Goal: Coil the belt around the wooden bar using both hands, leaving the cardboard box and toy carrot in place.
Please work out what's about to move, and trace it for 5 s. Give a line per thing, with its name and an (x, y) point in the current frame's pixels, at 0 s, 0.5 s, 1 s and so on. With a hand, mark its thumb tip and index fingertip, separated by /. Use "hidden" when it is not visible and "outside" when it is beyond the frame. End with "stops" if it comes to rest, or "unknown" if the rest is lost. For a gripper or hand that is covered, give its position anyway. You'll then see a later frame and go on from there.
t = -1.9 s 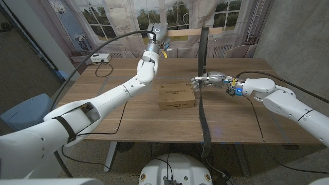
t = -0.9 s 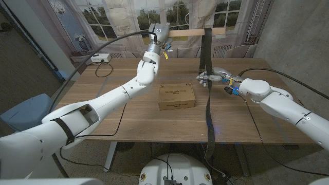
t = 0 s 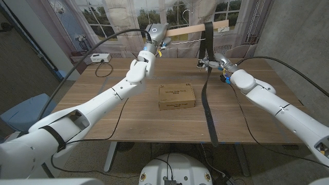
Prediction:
wooden clip hanger: (191, 31) (191, 32) (191, 36) (191, 40) (189, 40) (188, 44) (188, 46) (187, 42) (186, 36) (187, 31) (192, 29)
black leather belt: (207, 72) (207, 63) (208, 58) (209, 54) (210, 45) (208, 42) (205, 41) (205, 35) (205, 32) (205, 35) (207, 42)
left robot hand: (170, 40)/(166, 32) (169, 41)/(166, 33) (168, 45)/(166, 36) (168, 48)/(165, 40) (167, 50)/(164, 42) (168, 53)/(165, 44) (168, 54)/(165, 45) (168, 50)/(164, 41) (168, 45)/(164, 36) (171, 41)/(167, 32) (175, 37)/(171, 27)
right robot hand: (203, 62)/(200, 62) (207, 54)/(204, 52) (214, 46)/(211, 43) (216, 32)/(214, 29) (215, 18)/(212, 14) (215, 9)/(213, 5) (215, 5)/(213, 0) (216, 6)/(214, 0) (215, 12)/(213, 3) (209, 27)/(208, 18) (204, 48)/(202, 42)

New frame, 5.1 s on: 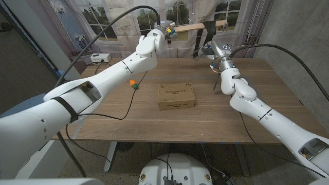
wooden clip hanger: (194, 28) (199, 20) (201, 24) (201, 31) (199, 38) (197, 42) (195, 42) (194, 41) (195, 39) (194, 34) (194, 29)
black leather belt: (208, 44) (210, 38) (211, 41) (212, 44) (213, 45) (212, 44) (211, 41) (210, 38) (211, 35) (208, 32) (207, 33)
left robot hand: (176, 36)/(172, 26) (179, 31)/(174, 20) (179, 35)/(174, 23) (179, 40)/(175, 28) (178, 45)/(174, 34) (176, 48)/(172, 38) (175, 49)/(171, 38) (175, 49)/(171, 38) (176, 47)/(172, 36) (176, 42)/(172, 31) (175, 35)/(172, 25)
right robot hand: (203, 52)/(201, 48) (207, 65)/(204, 60) (212, 65)/(209, 61) (217, 58)/(215, 54) (224, 48)/(222, 43) (227, 37)/(226, 31) (227, 30)/(227, 22) (227, 22)/(227, 11) (228, 17)/(226, 3) (222, 27)/(218, 12) (218, 40)/(212, 26)

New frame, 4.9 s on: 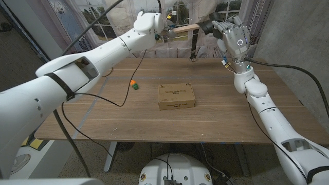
wooden clip hanger: (193, 29) (194, 28) (198, 26) (201, 26) (201, 33) (198, 42) (193, 52) (186, 62) (181, 71) (176, 79) (173, 83)
black leather belt: (207, 31) (208, 38) (211, 47) (215, 54) (215, 58) (213, 64) (210, 70) (205, 80) (203, 86) (201, 91) (199, 92)
left robot hand: (175, 36)/(171, 26) (177, 32)/(174, 22) (180, 30)/(176, 20) (182, 31)/(178, 21) (181, 39)/(177, 28) (177, 49)/(173, 38) (173, 58)/(170, 47) (168, 67)/(164, 57) (165, 74)/(162, 64) (163, 81)/(160, 71) (160, 83)/(158, 74)
right robot hand: (218, 38)/(213, 23) (215, 46)/(211, 36) (222, 47)/(224, 36) (229, 46)/(240, 33) (237, 43)/(249, 29) (243, 39)/(247, 30) (250, 39)/(251, 26) (261, 34)/(268, 20) (267, 33)/(276, 18) (272, 32)/(283, 17) (273, 32)/(284, 16)

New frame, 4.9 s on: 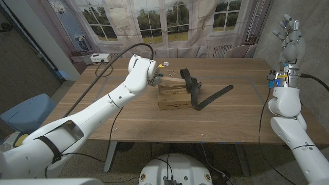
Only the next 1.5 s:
left robot hand: (160, 83)/(158, 74) (158, 85)/(158, 75) (161, 82)/(156, 70) (161, 79)/(155, 62)
right robot hand: (273, 32)/(284, 16) (274, 31)/(285, 16) (271, 31)/(282, 16) (266, 32)/(278, 16)

